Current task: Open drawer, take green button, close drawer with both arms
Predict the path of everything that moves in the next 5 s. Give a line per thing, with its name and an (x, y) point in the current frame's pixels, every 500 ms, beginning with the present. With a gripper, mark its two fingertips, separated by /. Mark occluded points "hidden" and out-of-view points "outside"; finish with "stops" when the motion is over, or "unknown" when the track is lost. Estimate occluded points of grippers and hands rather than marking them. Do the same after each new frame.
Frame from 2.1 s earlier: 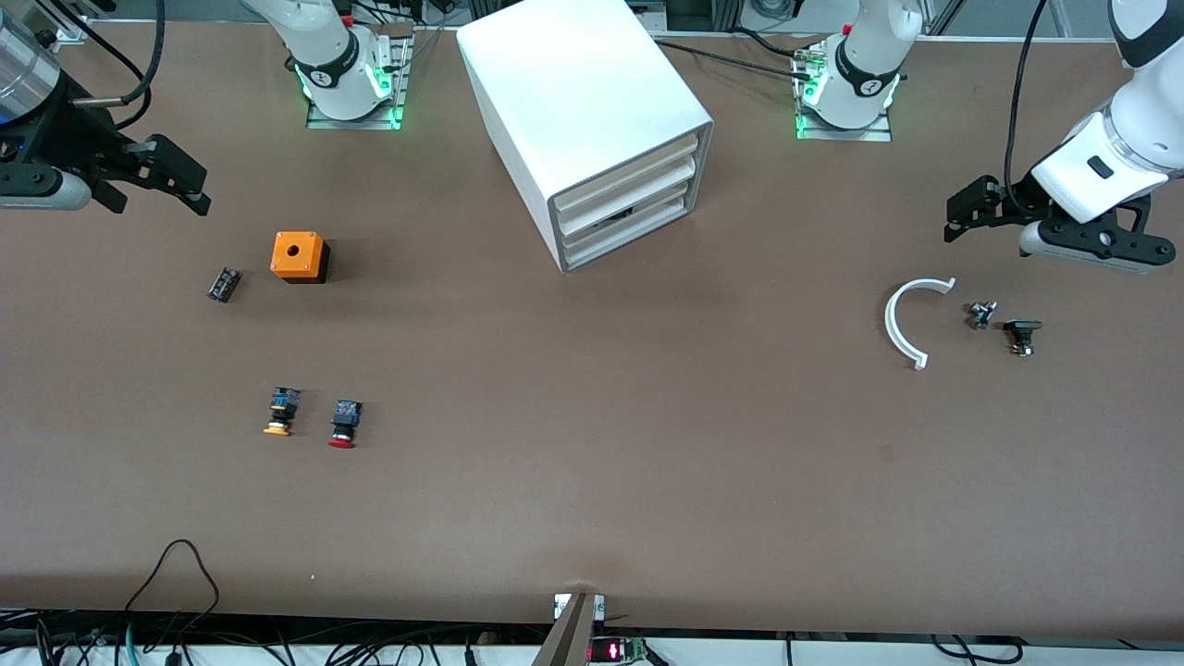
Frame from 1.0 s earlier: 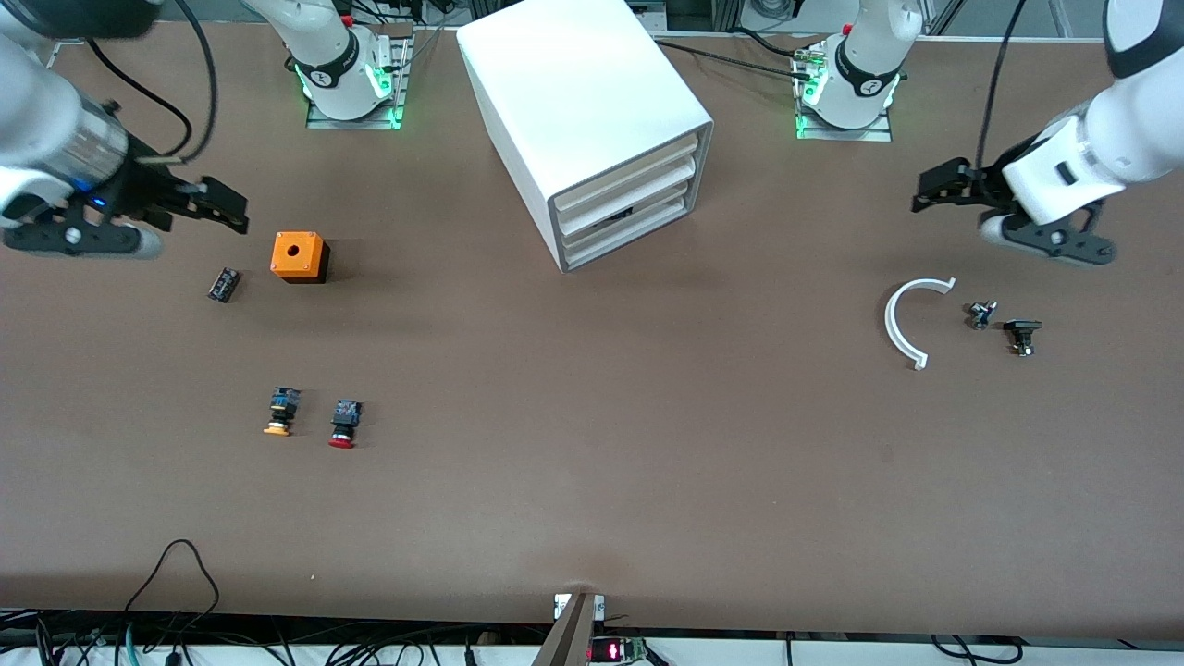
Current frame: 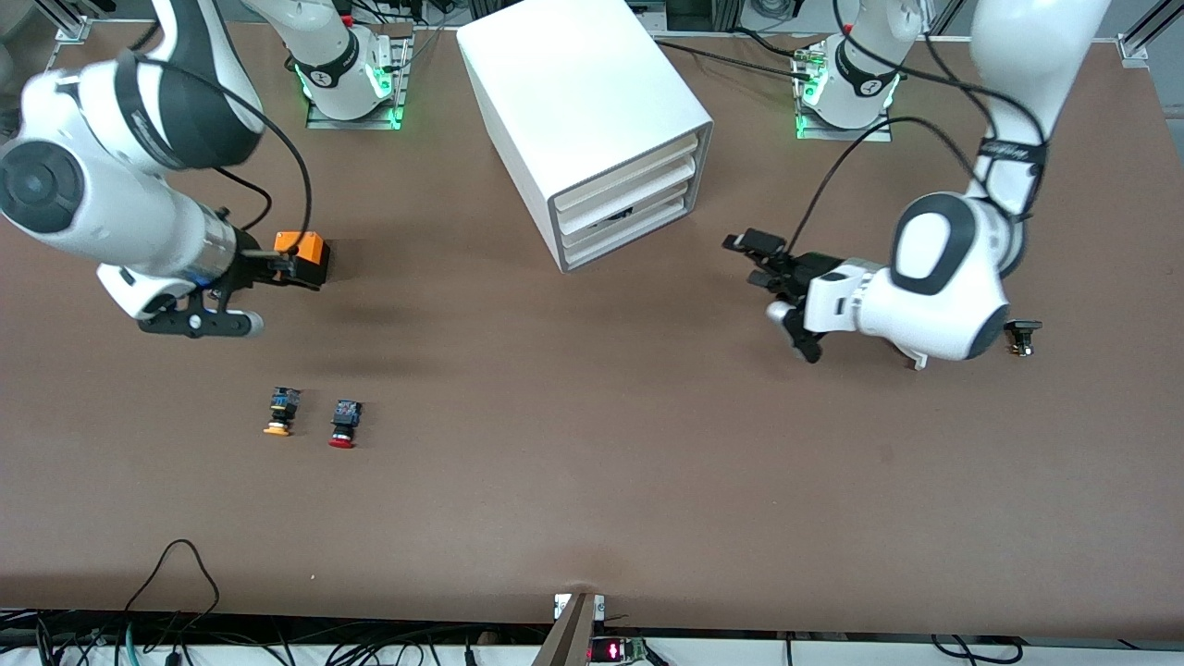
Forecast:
white bottom drawer: (594, 168) (594, 168) (594, 168) (594, 168) (594, 168) (594, 168) (594, 168) (611, 190) (633, 225) (641, 238) (646, 246)
green push button: (614, 218) (614, 218) (614, 218) (614, 218) (614, 218) (614, 218) (614, 218) (627, 242) (653, 282) (660, 298) (664, 307)
robot's left gripper: (726, 242)/(749, 274) (680, 225)/(697, 257) (674, 210)/(686, 237) (662, 202)/(670, 220) (656, 195)/(662, 212) (653, 197)/(657, 209) (653, 201)/(655, 206) (672, 229)/(673, 234) (699, 268)/(701, 273) (714, 290)/(716, 297) (737, 282)/(750, 313)
robot's right gripper: (251, 281)/(313, 284) (289, 312)/(347, 319) (315, 325)/(370, 341) (342, 335)/(394, 357) (364, 346)/(415, 373) (398, 351)/(447, 381) (445, 347)/(490, 383) (495, 348)/(537, 385) (559, 342)/(592, 383) (622, 309)/(653, 350) (656, 281)/(687, 319)

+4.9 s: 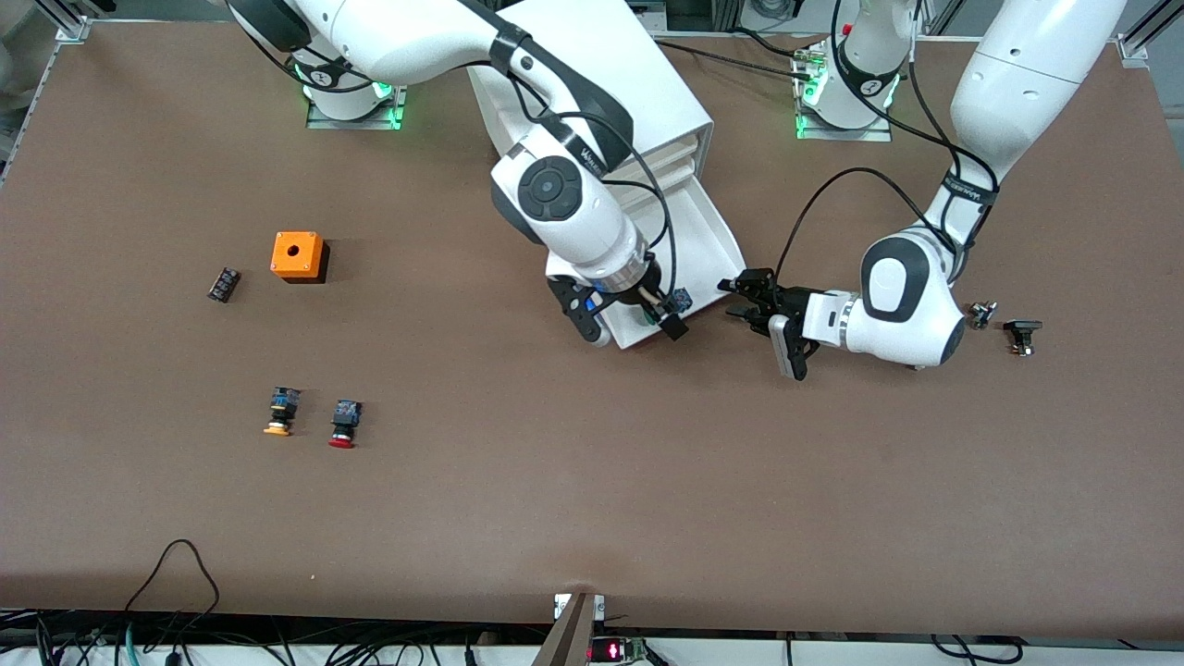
white bottom drawer: (646, 246) (646, 246) (646, 246) (646, 246) (646, 246) (646, 246) (646, 246) (646, 246) (645, 245) (638, 233) (618, 203)
green push button: (664, 307) (664, 307) (664, 307) (663, 307) (655, 310) (633, 324) (553, 360) (459, 400) (407, 417) stops
robot's left gripper: (721, 285)/(729, 309) (774, 285)/(800, 317) (817, 300)/(865, 319) (844, 307)/(901, 324) (849, 313)/(906, 330) (840, 330)/(899, 334) (772, 368)/(823, 356) (722, 360)/(765, 341) (684, 339)/(725, 317) (665, 313)/(709, 296) (646, 284)/(692, 271)
robot's right gripper: (649, 288)/(680, 328) (659, 275)/(690, 312) (661, 279)/(689, 315) (667, 289)/(684, 312) (666, 293)/(679, 309) (645, 305)/(661, 320) (564, 341)/(586, 351) (450, 379)/(473, 382) (397, 398)/(419, 399) (389, 406)/(410, 405) (379, 412)/(413, 411)

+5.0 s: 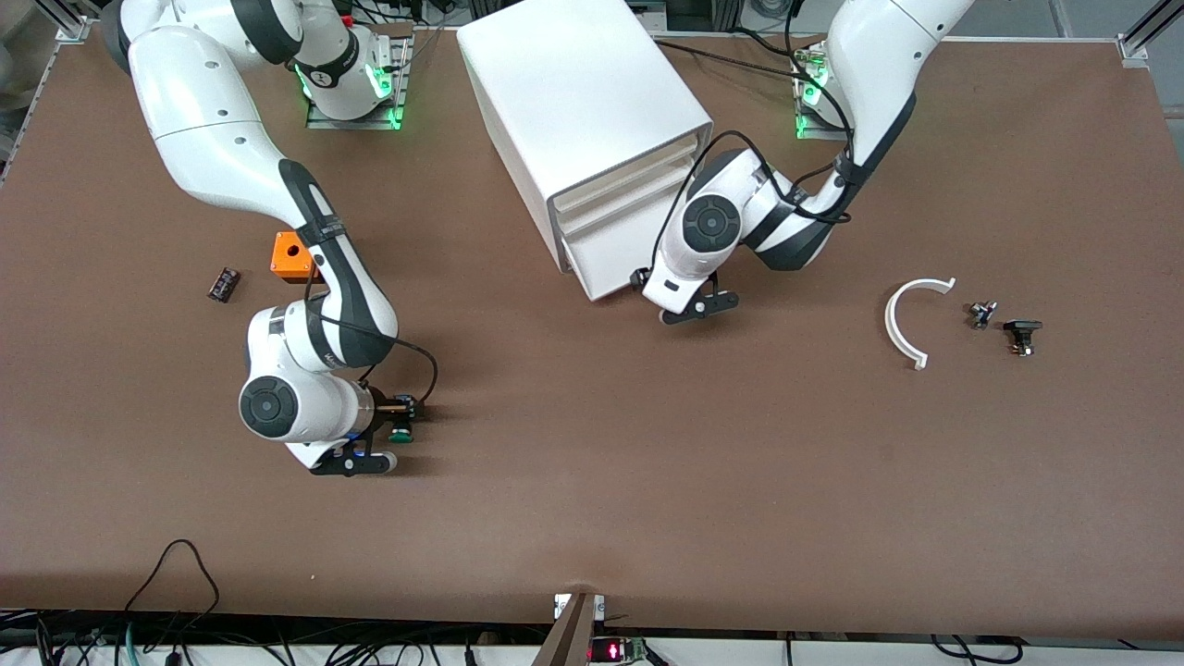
white bottom drawer: (618, 204) (601, 179) (596, 170) stops
robot's left gripper: (646, 285)/(692, 272) (631, 257)/(676, 244) (620, 242)/(664, 229) (616, 231)/(660, 217) (621, 232)/(666, 219) (674, 270)/(725, 261) (754, 302)/(816, 304) (866, 301)/(935, 316) (930, 281)/(1000, 295) (950, 233)/(1022, 245) (949, 231)/(1021, 245)
robot's right gripper: (380, 412)/(413, 411) (330, 435)/(382, 433) (269, 426)/(328, 424) (188, 378)/(250, 380) (158, 320)/(226, 322) (141, 284)/(210, 288) (145, 264)/(217, 266) (131, 246)/(205, 248) (121, 245)/(196, 248) (112, 245)/(187, 248) (98, 243)/(175, 247)

